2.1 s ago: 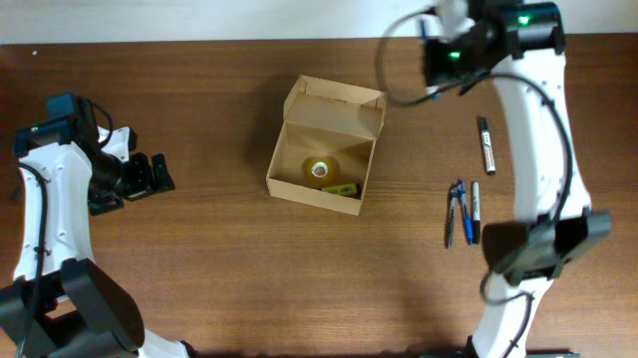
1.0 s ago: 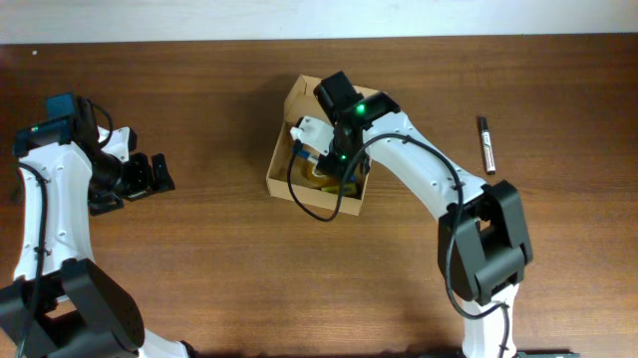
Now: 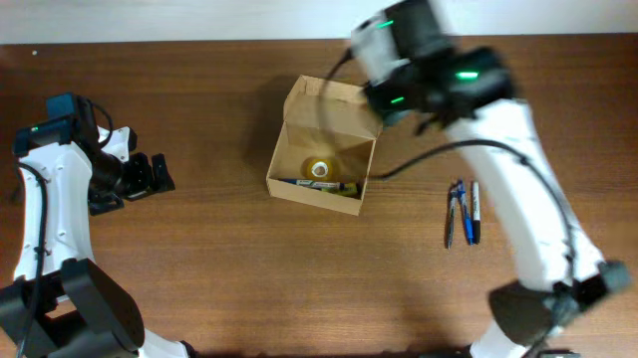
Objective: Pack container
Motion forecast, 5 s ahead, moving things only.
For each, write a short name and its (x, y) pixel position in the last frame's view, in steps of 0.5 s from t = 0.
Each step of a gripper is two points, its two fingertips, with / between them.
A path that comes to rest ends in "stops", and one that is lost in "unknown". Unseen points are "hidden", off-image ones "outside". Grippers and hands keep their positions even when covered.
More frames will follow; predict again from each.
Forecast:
black-capped white marker: hidden (486, 145) (486, 145) (485, 143) (482, 141) (463, 138) (373, 130) (305, 128) (319, 144) (333, 160) (339, 161)
robot's right gripper: (376, 91)/(386, 84) (468, 156)/(488, 155) (483, 152)/(507, 153) (478, 162)/(497, 163) (486, 165)/(487, 165) (481, 136)/(482, 136) (366, 92)/(367, 92) (330, 147)/(330, 146) (347, 165)/(347, 165) (344, 166)/(351, 156) (408, 73)/(423, 67)

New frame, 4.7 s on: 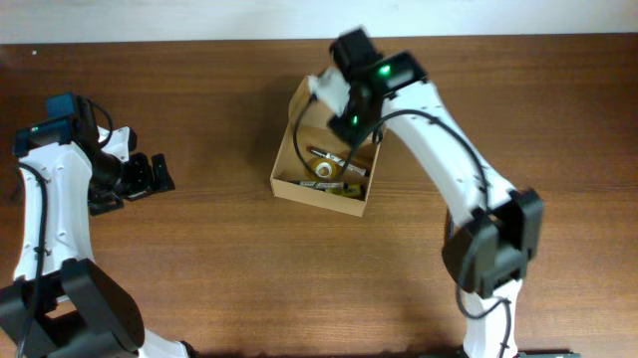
dark grey pen: (451, 216) (451, 216) (451, 216) (451, 216) (451, 216) (453, 216) (458, 129) (369, 139) (329, 158) (325, 171) (325, 173)
robot's right gripper: (342, 125)/(351, 116) (463, 109)/(473, 108) (445, 200)/(462, 202) (444, 210)/(462, 213) (445, 223)/(461, 226) (453, 223)/(453, 223) (454, 129)/(454, 129) (349, 129)/(349, 128) (328, 156)/(328, 156) (328, 174)/(329, 171) (325, 157)/(333, 136)

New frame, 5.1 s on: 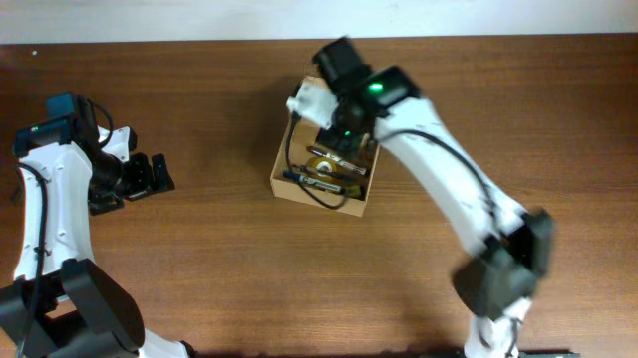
blue pen: hidden (467, 213) (467, 213) (467, 213) (466, 210) (461, 194) (456, 178) (403, 134) (338, 129) (319, 146) (322, 153)
slim grey and black marker: hidden (476, 213) (476, 213) (476, 213) (477, 213) (485, 214) (492, 214) stops
robot's right gripper: (328, 140)/(338, 118) (410, 109)/(427, 96) (461, 182)/(480, 181) (458, 216)/(476, 218) (458, 201)/(475, 203) (458, 210)/(468, 211) (454, 205)/(455, 205) (415, 93)/(415, 93) (314, 136)/(314, 136) (318, 163)/(318, 163) (315, 171)/(318, 155)

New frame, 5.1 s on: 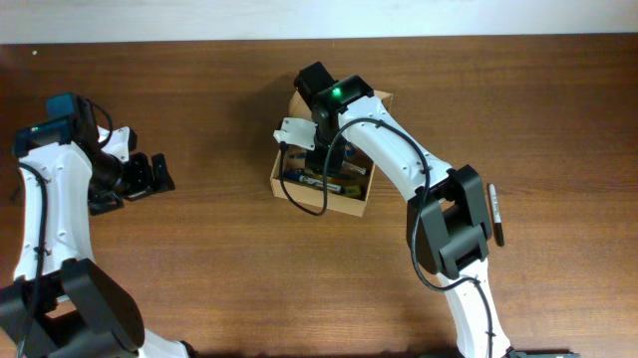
slim grey and black marker: (495, 215) hidden (495, 215) (495, 215) (495, 215) (496, 215) (493, 212) (453, 155) (397, 93) (364, 126) (331, 158)
robot's right gripper: (317, 170)/(320, 154) (347, 104)/(361, 80) (464, 96)/(491, 87) (493, 178)/(517, 178) (491, 201)/(511, 202) (490, 209)/(504, 210) (495, 210)/(496, 210) (463, 149)/(464, 149) (338, 102)/(338, 101) (318, 147)/(319, 147) (319, 172)/(321, 165)

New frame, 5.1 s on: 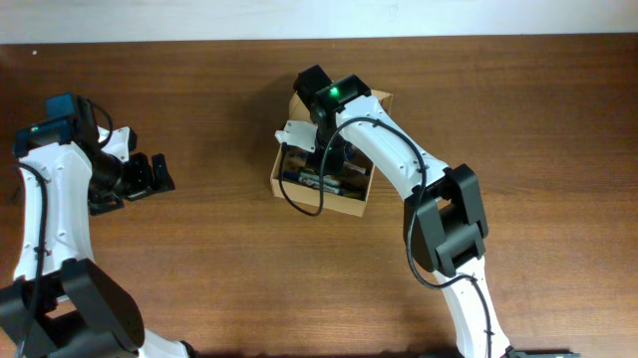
cardboard box with hinged lid: (331, 146) (331, 146) (331, 146) (331, 146) (331, 146) (329, 146) (324, 145) (324, 145) (324, 145) (324, 144) (326, 132)
slim grey and black marker: (324, 165) (328, 171) (331, 178) stops
robot's left gripper: (127, 205)/(174, 188) (127, 205)/(174, 188) (144, 171)/(180, 156) (228, 121)/(228, 121) (252, 128)/(252, 128) (251, 104)/(251, 104) (249, 98)/(249, 98) (271, 117)/(271, 117) (277, 124)/(277, 124) (288, 126)/(288, 126) (286, 87)/(286, 87)
robot's right gripper: (319, 173)/(322, 164) (313, 128)/(325, 113) (350, 116)/(351, 115) (445, 82)/(445, 82) (418, 115)/(418, 115) (387, 107)/(387, 107) (377, 99)/(377, 99) (397, 110)/(397, 110) (386, 126)/(386, 126) (364, 117)/(364, 117) (359, 106)/(359, 106)

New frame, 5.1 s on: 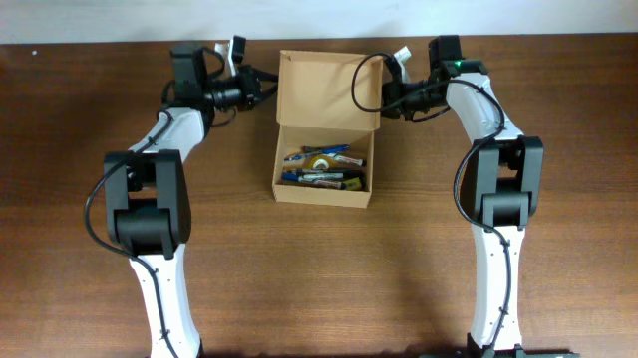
cardboard box with hinged lid: (327, 129) (327, 132) (325, 144) (324, 155) (322, 163) stops
robot's left gripper: (286, 80)/(286, 80) (287, 60)/(287, 60) (289, 37)/(289, 37) (281, 80)/(281, 80) (271, 123)/(271, 123) (250, 142)/(250, 142) (264, 117)/(264, 117) (284, 135)/(284, 135) (289, 149)/(289, 149) (289, 150)/(289, 150) (280, 121)/(280, 121)
robot's right gripper: (358, 105)/(358, 105) (362, 92)/(362, 92) (360, 76)/(360, 76) (357, 106)/(357, 106) (342, 111)/(342, 111) (383, 143)/(383, 143) (357, 153)/(357, 153) (345, 168)/(345, 168) (353, 171)/(353, 171) (352, 171)/(352, 171) (363, 128)/(363, 128)

